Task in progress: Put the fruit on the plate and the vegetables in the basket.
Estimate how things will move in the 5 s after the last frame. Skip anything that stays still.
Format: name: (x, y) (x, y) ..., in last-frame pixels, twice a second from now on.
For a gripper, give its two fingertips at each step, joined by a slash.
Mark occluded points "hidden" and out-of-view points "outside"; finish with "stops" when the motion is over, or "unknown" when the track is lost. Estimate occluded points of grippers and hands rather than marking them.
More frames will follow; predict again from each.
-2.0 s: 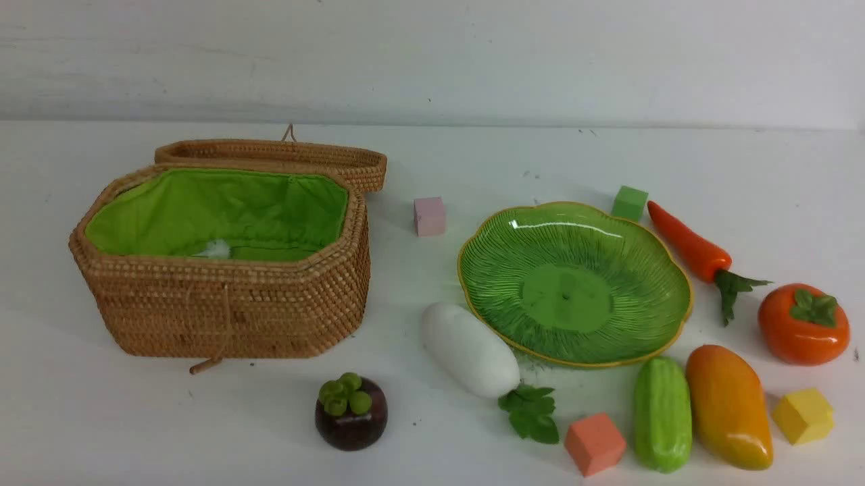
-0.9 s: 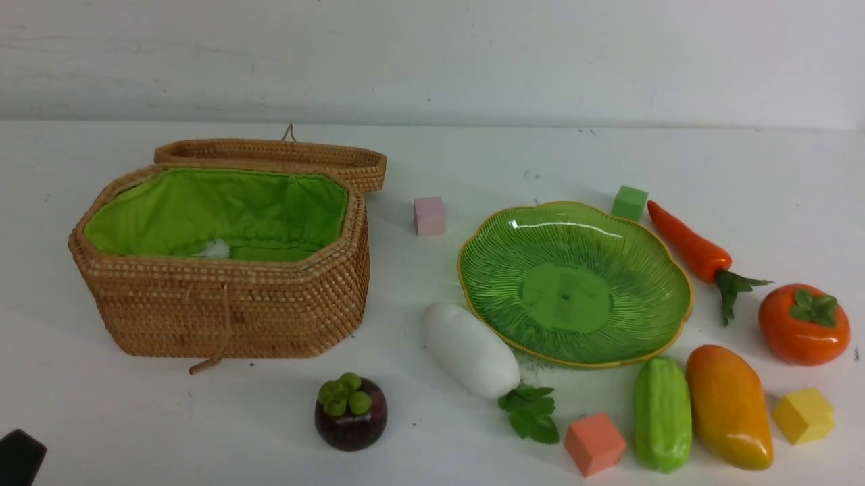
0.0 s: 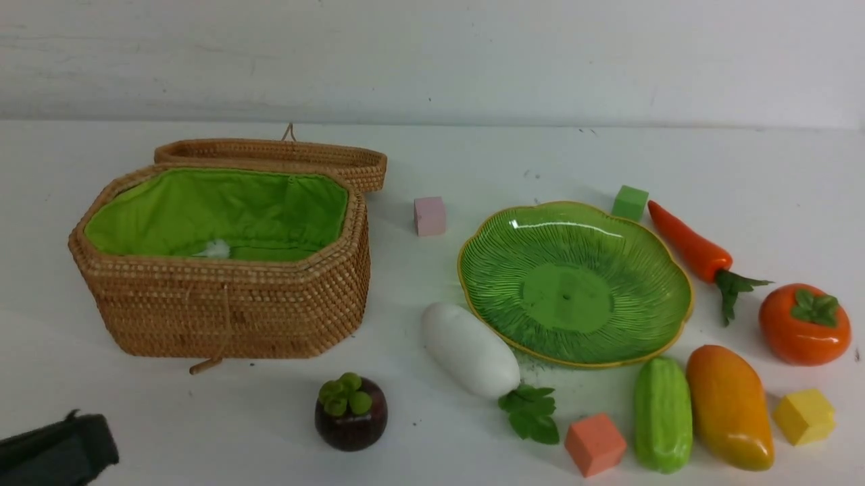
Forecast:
dark purple mangosteen: (351, 412) (351, 412) (351, 412) (351, 414) (347, 426) (484, 327) (565, 301) (552, 288) hidden hidden (522, 273)
white radish with leaves: (481, 362) (481, 362) (481, 362) (481, 362) (481, 362) (481, 362) (481, 362) (481, 362) (481, 362) (481, 362) (467, 372)
robot's left gripper: (94, 432)/(94, 432) (204, 482)/(204, 482) (309, 456)/(316, 465) (342, 364)/(387, 424) (348, 399)/(385, 449) (503, 247)/(556, 290) (582, 266)/(628, 299) (576, 250)/(631, 290) (513, 273)/(513, 273) (467, 326)/(463, 377) (495, 343)/(480, 398)

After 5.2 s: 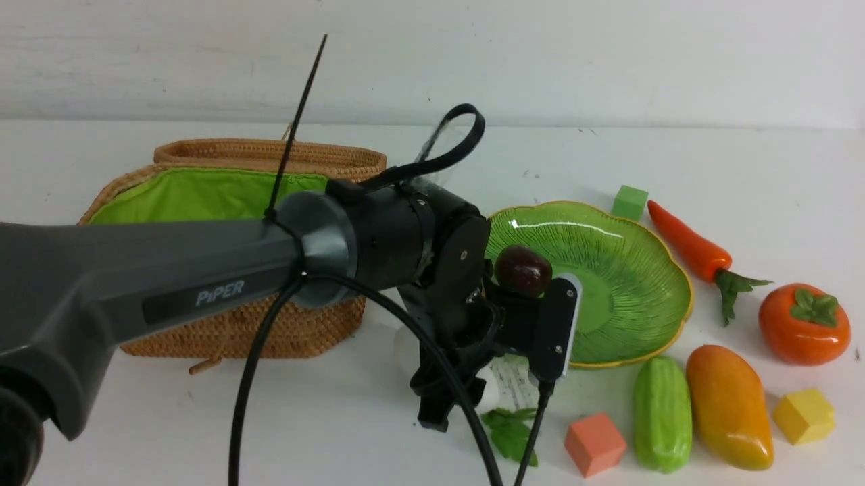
white radish with leaves: (458, 379) (446, 409) (441, 409) (434, 361) (340, 238) (191, 201) (211, 232) (230, 262) stops
robot's left gripper: (482, 361)/(470, 405) (484, 368)/(469, 439) (471, 383)/(454, 448) (480, 361)/(472, 419) (316, 154)/(344, 212) (203, 152)/(235, 205) (227, 155)/(263, 198) (390, 201)/(390, 201) (256, 263)/(256, 263) (123, 304)/(123, 304) (130, 305)/(130, 305)
robot's right gripper: outside outside outside outside outside outside outside outside (810, 376)/(829, 371) (655, 392)/(696, 390) (628, 390)/(682, 395)

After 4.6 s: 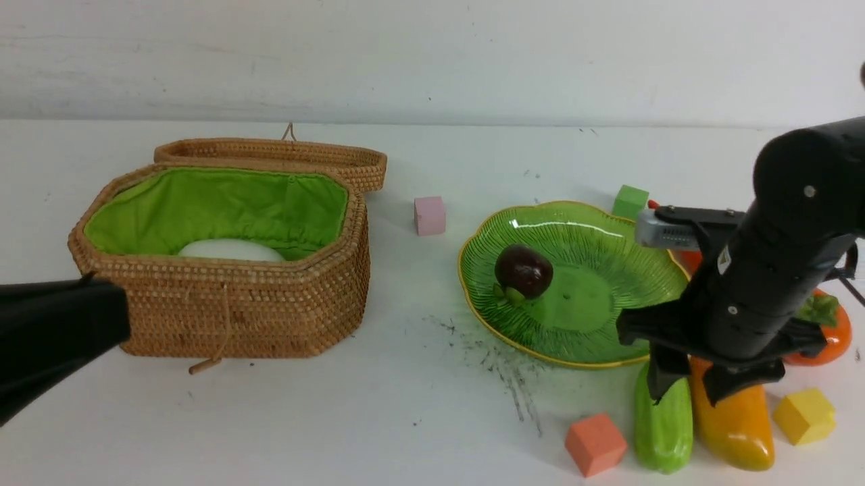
light green gourd: (662, 414) (655, 409) (645, 413) (644, 414) (667, 412) (593, 264) (280, 90) (246, 238) hidden hidden hidden
robot's left gripper: (126, 307)/(126, 307) (131, 307)/(131, 307) (132, 308)/(132, 308) (132, 308)/(132, 308) (132, 308)/(132, 308) (108, 283)/(108, 283) outside outside (80, 350)/(80, 350) outside outside
robot's right gripper: (650, 388)/(703, 389) (626, 394)/(681, 400) (616, 396)/(671, 405) (607, 416)/(663, 426) (628, 425)/(681, 430) (606, 296)/(659, 301) (251, 123)/(298, 99) (211, 191)/(272, 160) (402, 132)/(424, 119) (771, 289)/(790, 287) (704, 401)/(787, 400)

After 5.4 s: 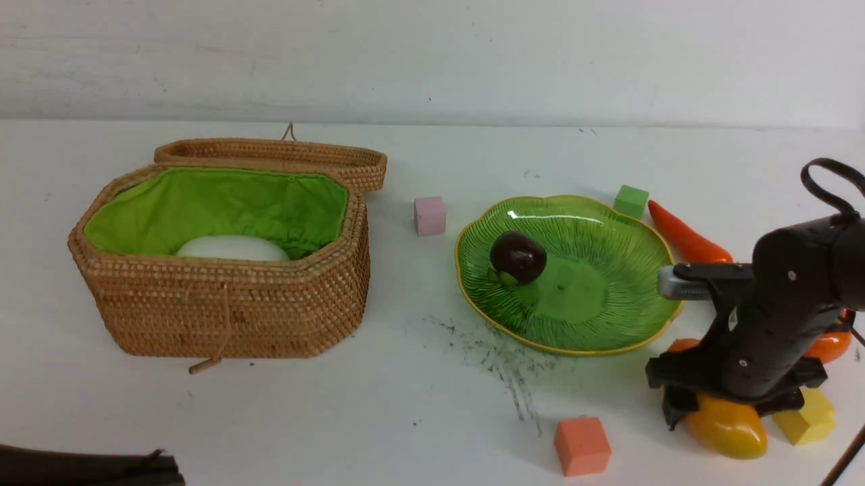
yellow-orange mango: (716, 400) (675, 360) (634, 320) (593, 281) (588, 280) (595, 280) (597, 275) (593, 276) (587, 277) (591, 278) (604, 272)
orange persimmon: (804, 324) (804, 324) (804, 324) (804, 324) (804, 324) (804, 324) (805, 316) (805, 296) (653, 242) (566, 245) (576, 282)
robot's left gripper: (179, 485)/(179, 485) (179, 485)/outside (179, 415)/(179, 416) (196, 411)/(197, 413) (199, 410)/(201, 414) (198, 402)/(200, 406) (198, 396)/(200, 400) (200, 399)/(202, 403) (178, 357)/(180, 361) (178, 368)/(180, 372) (180, 378)/(182, 383)
robot's right gripper: (669, 418)/(735, 416) (690, 424)/(759, 423) (597, 229)/(657, 233) (559, 267)/(622, 270) (691, 231)/(732, 229) outside (776, 316)/(825, 360) (776, 310)/(817, 342) (675, 208)/(719, 225) (544, 260)/(588, 256) (543, 251)/(600, 244)

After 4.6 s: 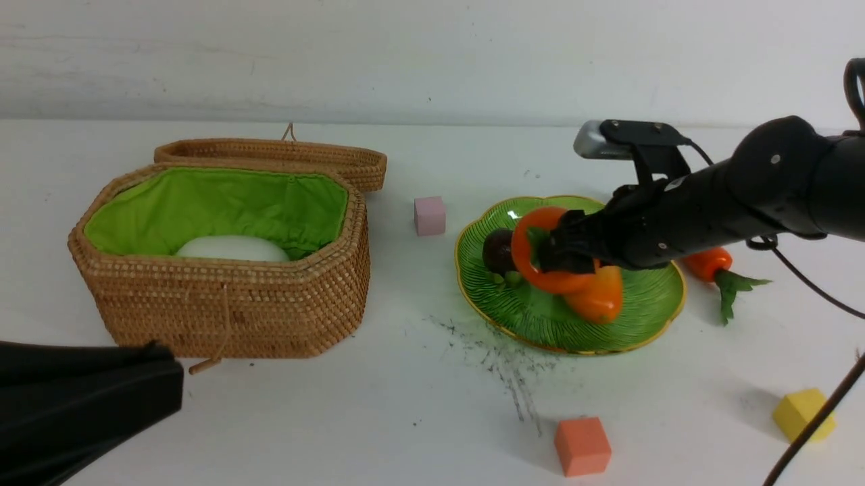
yellow-orange mango: (592, 278) (606, 270) (616, 260) stops
orange persimmon: (556, 250) (581, 290) (591, 302) stops
carrot with leaves: (700, 254) (700, 254) (700, 254) (700, 254) (700, 254) (701, 253) (729, 226) (524, 155) (317, 157) (242, 219) (246, 252)
robot's left gripper: (178, 373)/(181, 377) (180, 379)/(183, 383) (244, 355)/(247, 358) (251, 264)/(255, 268) (249, 282)/(253, 287) (249, 283)/(253, 287) (242, 308)/(246, 312) (13, 242)/(13, 242) outside outside outside
robot's right gripper: (543, 261)/(589, 257) (553, 232)/(608, 223) (761, 191)/(772, 190) (715, 224)/(762, 224) (692, 245)/(736, 243) (681, 269)/(721, 267) (701, 274)/(738, 269) (517, 154)/(553, 146) (245, 172)/(279, 140) (222, 203)/(267, 149) (443, 134)/(456, 119)

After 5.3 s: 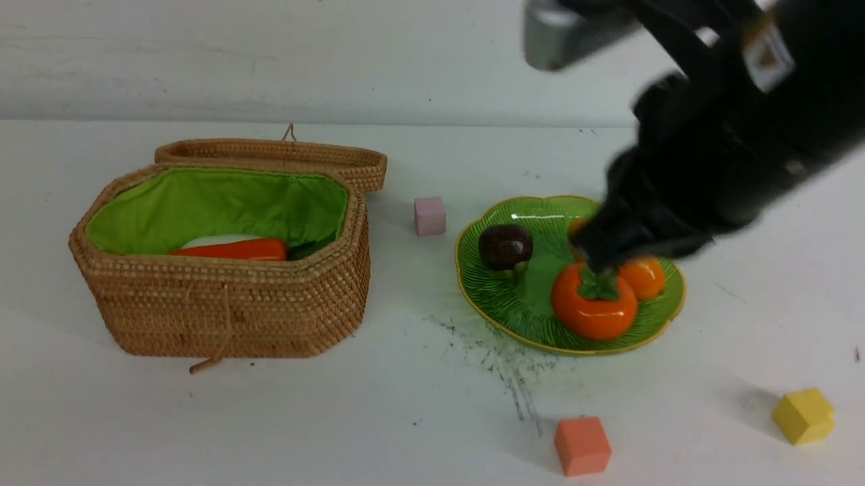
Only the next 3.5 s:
robot's left gripper: outside outside outside outside outside outside (29, 456)/(29, 456) outside
robot's right gripper: (596, 233)/(597, 233) (781, 483)/(783, 482) outside outside stops

